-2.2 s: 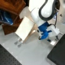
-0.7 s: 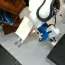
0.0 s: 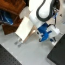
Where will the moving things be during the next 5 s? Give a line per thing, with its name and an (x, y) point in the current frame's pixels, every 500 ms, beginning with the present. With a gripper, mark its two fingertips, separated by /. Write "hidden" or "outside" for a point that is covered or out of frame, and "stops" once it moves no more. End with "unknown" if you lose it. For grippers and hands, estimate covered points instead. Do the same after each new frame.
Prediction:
black box lid with white handle: (59, 52) (59, 52) (60, 51) (61, 52) (62, 53) (63, 55) (64, 57) hidden hidden hidden hidden
gripper: (55, 42)/(55, 42) (55, 41)/(55, 40) (56, 40)/(56, 40) (58, 40)/(58, 40) (60, 40)/(61, 40) outside outside outside outside outside outside

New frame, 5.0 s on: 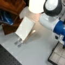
gripper: outside outside outside outside outside outside outside outside (57, 23)/outside (48, 18)/(57, 19) (41, 16)/(50, 19)

